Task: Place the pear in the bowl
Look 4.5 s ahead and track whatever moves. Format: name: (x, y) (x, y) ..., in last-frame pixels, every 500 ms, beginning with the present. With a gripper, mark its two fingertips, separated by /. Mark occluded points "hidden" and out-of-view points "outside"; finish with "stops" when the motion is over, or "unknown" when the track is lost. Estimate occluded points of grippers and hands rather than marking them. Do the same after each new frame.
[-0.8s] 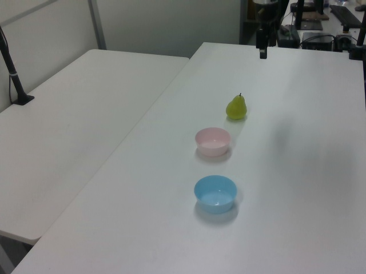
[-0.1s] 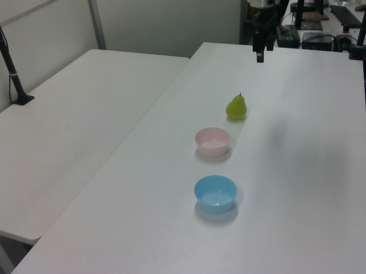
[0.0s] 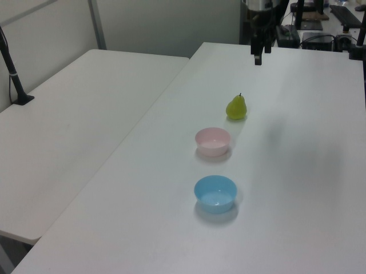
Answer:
green pear: (236, 108) (236, 108) (236, 108) (235, 104) (231, 81) (220, 95) (212, 118) (208, 135) (208, 139) (208, 139)
gripper: (267, 55)/(258, 66) (251, 89)/(243, 102) (243, 102)/(235, 115) (238, 105)/(233, 116) (236, 78)/(229, 88) (222, 94)/(216, 104) (215, 117)/(209, 129) (211, 133)/(204, 146) (207, 119)/(199, 134) (239, 66)/(229, 77)

